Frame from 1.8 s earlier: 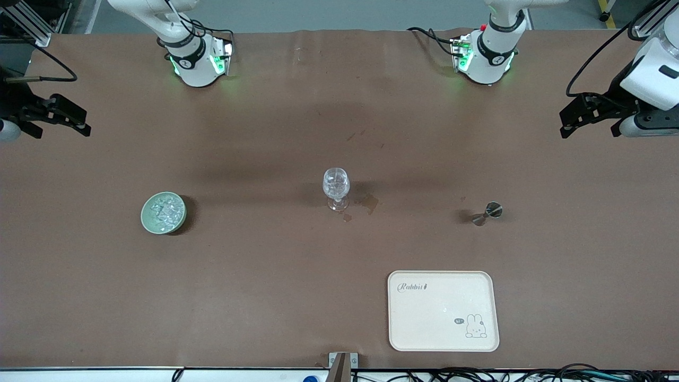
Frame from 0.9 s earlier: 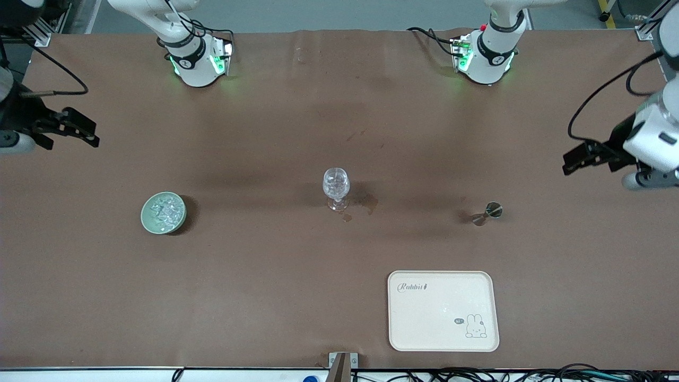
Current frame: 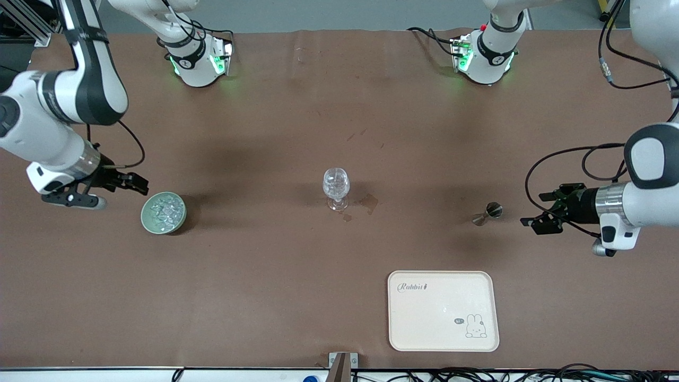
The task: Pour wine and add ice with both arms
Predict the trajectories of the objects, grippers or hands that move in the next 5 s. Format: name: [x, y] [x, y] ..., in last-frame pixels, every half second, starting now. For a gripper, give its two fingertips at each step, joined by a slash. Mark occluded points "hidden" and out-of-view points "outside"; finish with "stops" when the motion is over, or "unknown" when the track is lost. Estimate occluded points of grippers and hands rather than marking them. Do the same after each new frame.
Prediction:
clear ice cube: [167, 213] [167, 213] [167, 213] [167, 213] [167, 213] [167, 213] [165, 213] [149, 209] [128, 192] [95, 160] [75, 145]
robot's left gripper: [523, 222]/[539, 199] [511, 231]/[518, 204] [497, 229]/[503, 201] [490, 227]/[495, 201] [485, 228]/[488, 204] [483, 226]/[486, 205] [482, 225]/[484, 206] [481, 223]/[484, 207] [481, 223]/[483, 207] stops
robot's right gripper: [114, 188]/[144, 192] [136, 199]/[162, 208] [144, 200]/[168, 210] [150, 204]/[173, 214] [156, 203]/[177, 214] [164, 204]/[177, 211] [167, 204]/[173, 207] [148, 203]/[155, 206] [127, 192]/[135, 193] [97, 152]/[108, 152] [68, 136]/[79, 135]

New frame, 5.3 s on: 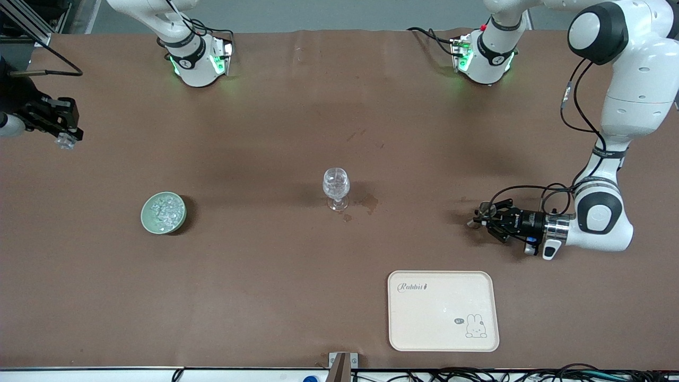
metal jigger: [480, 216] [463, 217] [446, 214] [420, 207] [393, 199] [368, 191] [357, 184] [350, 177] [348, 173] stops
robot's left gripper: [474, 219]/[475, 213] [455, 222]/[457, 216] [438, 219]/[440, 212] [399, 219]/[401, 212] [383, 211]/[384, 203] [371, 200]/[372, 193] [366, 192]/[367, 185] [360, 185]/[361, 178] [360, 182]/[361, 175] [362, 180]/[362, 173] [362, 176]/[363, 169]

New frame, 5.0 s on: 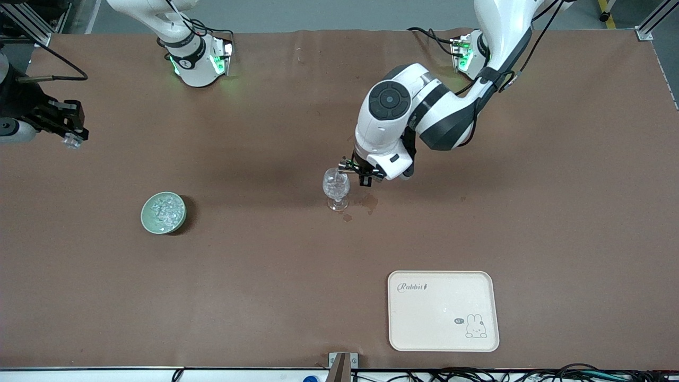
metal jigger: [351, 169] [355, 173] [359, 177] [361, 177] [363, 178] [356, 175] [353, 179] [385, 214] [430, 269] [443, 298] [450, 305]
clear ice cube: [73, 141] [73, 141] [73, 141] [73, 141] [75, 142] [76, 142] [80, 143] [124, 146] [225, 156] [301, 173] [333, 183]
robot's left gripper: [362, 176]/[363, 169] [361, 180]/[361, 173] [363, 182]/[364, 175] [363, 181]/[364, 175] [365, 184]/[366, 178] [364, 183]/[365, 177] [360, 181]/[360, 173] [398, 221]/[397, 213] [429, 282]/[426, 273] [439, 309]/[436, 301] [448, 312]/[445, 305]
robot's right gripper: [75, 136]/[86, 136] [75, 136]/[86, 136] [75, 137]/[87, 136] [75, 137]/[87, 136] [77, 137]/[89, 136] [78, 137]/[89, 136] [78, 137]/[90, 136] [114, 138]/[126, 137] [226, 150]/[236, 150] [298, 166]/[308, 167] [325, 178]/[334, 179]

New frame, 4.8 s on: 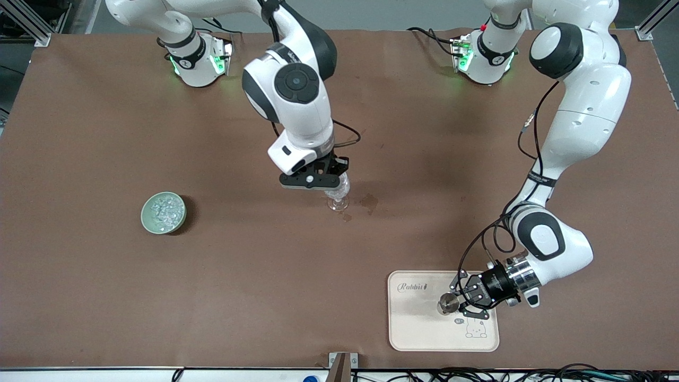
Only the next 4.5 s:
robot's left gripper: [444, 312]/[441, 305] [452, 313]/[448, 306] [456, 310]/[452, 303] [463, 317]/[451, 296] [491, 303]/[482, 270] [525, 279]/[526, 246] [520, 249]/[546, 225] [547, 209]/[592, 202] [566, 147]/[613, 146] [557, 118]/[602, 117]
robot's right gripper: [319, 177]/[328, 178] [331, 175]/[340, 175] [335, 171]/[344, 171] [334, 173]/[342, 174] [323, 173]/[351, 173] [260, 195]/[297, 198] [150, 197]/[189, 200] [95, 173]/[135, 178] [55, 153]/[96, 155] [21, 134]/[67, 135]

